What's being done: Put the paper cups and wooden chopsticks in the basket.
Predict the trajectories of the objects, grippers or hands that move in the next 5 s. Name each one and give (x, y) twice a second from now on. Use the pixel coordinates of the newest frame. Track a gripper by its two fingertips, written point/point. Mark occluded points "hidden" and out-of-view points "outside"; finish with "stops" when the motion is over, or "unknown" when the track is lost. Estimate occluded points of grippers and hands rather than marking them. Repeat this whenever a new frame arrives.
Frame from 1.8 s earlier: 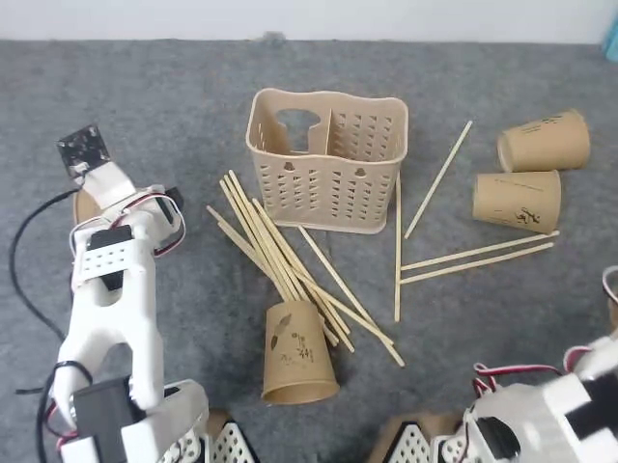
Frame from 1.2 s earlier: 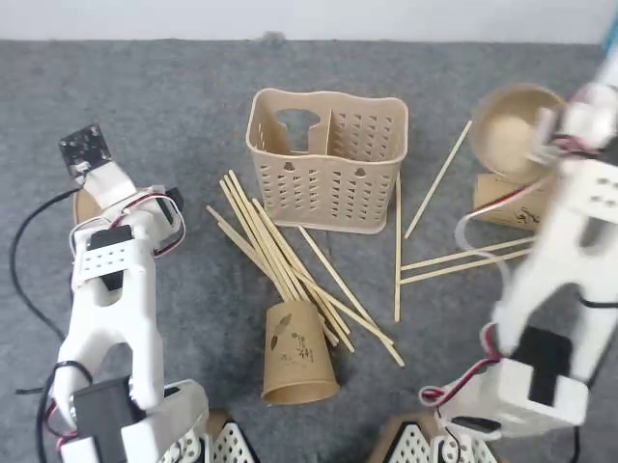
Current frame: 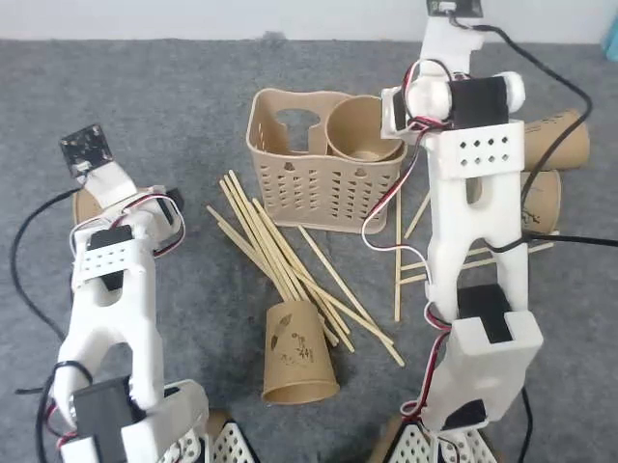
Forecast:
brown paper cup: (298, 353) (298, 353) (298, 353) (298, 353) (295, 346) (290, 326) (310, 265) (336, 196) (362, 126) (365, 131) (364, 140)
brown paper cup: (112, 214) (105, 215) (98, 217) stops
left gripper: (126, 218)/(177, 193) (117, 221)/(168, 196) (108, 224)/(160, 199) stops
right gripper: (391, 143)/(404, 143) (360, 239)/(373, 226) (328, 336)/(343, 308) (312, 387)/(320, 362) (311, 375)/(317, 362) (309, 325)/(319, 316) (332, 263)/(343, 257) (361, 201)/(372, 197) (390, 138)/(402, 136) (406, 131)/(428, 127) (420, 178)/(450, 175)

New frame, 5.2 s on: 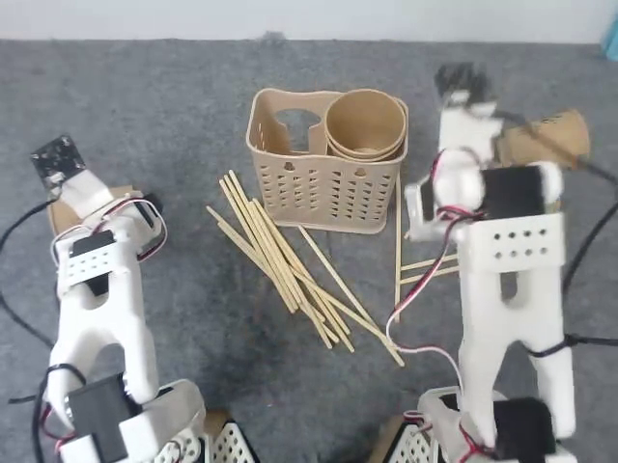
brown paper cup: (95, 217) (95, 217) (87, 221) (79, 224) (71, 228) (102, 230) (145, 212) (192, 193) stops
left gripper: (105, 226)/(157, 200) (106, 225)/(158, 199) (71, 233)/(110, 208) (37, 241)/(62, 217) (2, 249)/(14, 226) (14, 243)/(30, 231) (89, 208)/(101, 197) (168, 174)/(182, 160) (168, 169)/(192, 153) (168, 165)/(203, 146) (193, 169)/(227, 155)
right gripper: (427, 208)/(458, 205) (422, 279)/(449, 275) (422, 282)/(448, 278) (421, 285)/(446, 281) stops

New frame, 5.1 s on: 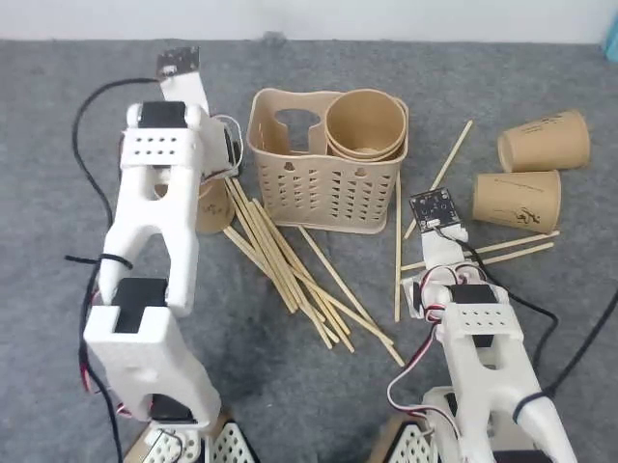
brown paper cup: (196, 191) (168, 170) (247, 138) (326, 106) (351, 91) (360, 122) (365, 132) stops
left gripper: (199, 171)/(233, 157) (175, 152)/(184, 147) (261, 132)/(273, 127) (348, 111)/(361, 107) (378, 104)/(389, 100) (382, 120)/(396, 122) (341, 98)/(372, 103) (141, 69)/(186, 69) (116, 201)/(157, 193) (136, 239)/(171, 228) (139, 239)/(177, 227)
right gripper: (421, 288)/(445, 283) (421, 288)/(445, 283) (438, 287)/(462, 284) (454, 285)/(479, 286) (461, 285)/(486, 287) (461, 285)/(486, 287) (461, 285)/(486, 287) (461, 285)/(486, 287) (463, 286)/(488, 287) (506, 274)/(533, 281) (528, 240)/(549, 249)

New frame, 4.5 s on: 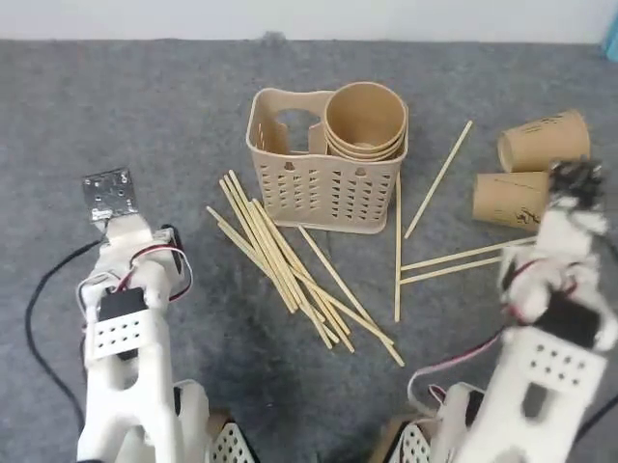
brown paper cup: (518, 200) (515, 197) (513, 195) (481, 177) (436, 154) (435, 151) (436, 151) (438, 150) (438, 150) (428, 144) (405, 117)
wooden chopstick: (438, 179) (438, 179) (438, 179) (438, 179) (417, 173) stops
left gripper: (136, 239)/(171, 228) (139, 239)/(177, 227) (142, 238)/(183, 226) stops
right gripper: (506, 274)/(533, 281) (528, 240)/(549, 249) (550, 206)/(566, 218) (516, 175)/(533, 182) (451, 150)/(467, 153) (441, 138)/(461, 141) (458, 144)/(478, 148) (470, 148)/(489, 154) (457, 149)/(476, 155) (445, 154)/(457, 156) (428, 136)/(441, 137)

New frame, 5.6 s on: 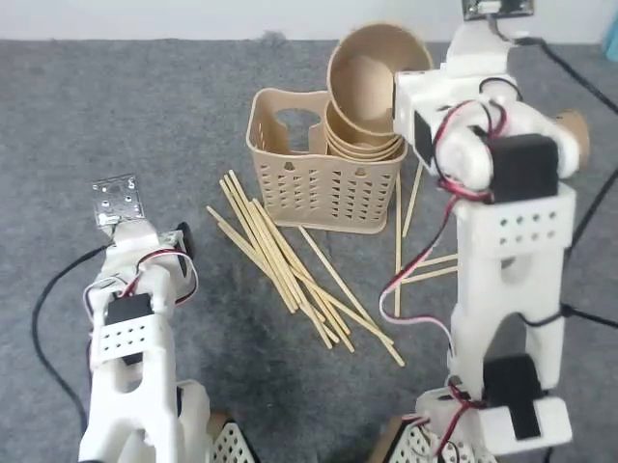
brown paper cup: (378, 85) (369, 113) (365, 125) stops
brown paper cup: (546, 143) (546, 143) (546, 143) (546, 143) (545, 143) (520, 137) (461, 126) (429, 122) stops
wooden chopstick: (419, 173) (419, 173) (419, 173) (419, 173) (419, 173) (419, 173) (414, 172) (407, 170) stops
right gripper: (408, 114)/(421, 114) (408, 122)/(427, 122) (454, 125)/(478, 129) (540, 132)/(564, 144) (569, 144)/(589, 158) (550, 141)/(568, 154) (482, 126)/(500, 135) (447, 134)/(467, 137) (458, 146)/(478, 142) (451, 149)/(469, 140) (448, 143)/(462, 136)

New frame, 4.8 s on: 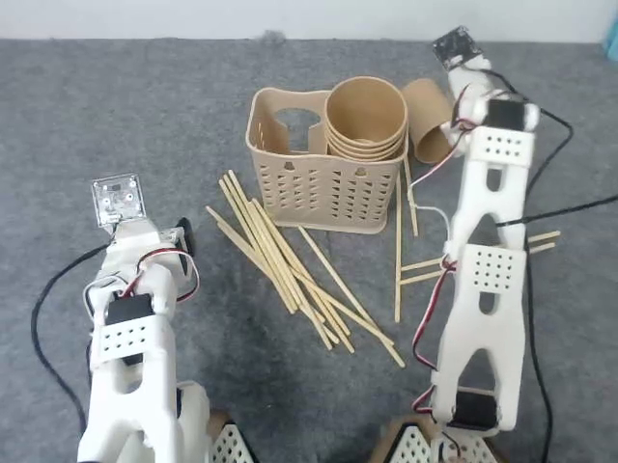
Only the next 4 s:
brown paper cup: (431, 121) (436, 131) (467, 150) (483, 177) (479, 187) (472, 191) (465, 195) (465, 195) (464, 186)
right gripper: (446, 141)/(463, 132) (451, 147)/(462, 142) (484, 151)/(494, 148) (505, 175)/(515, 174) (503, 186)/(516, 185) (498, 191)/(513, 192) (491, 195)/(509, 196) (482, 191)/(498, 194) (482, 181)/(495, 184)

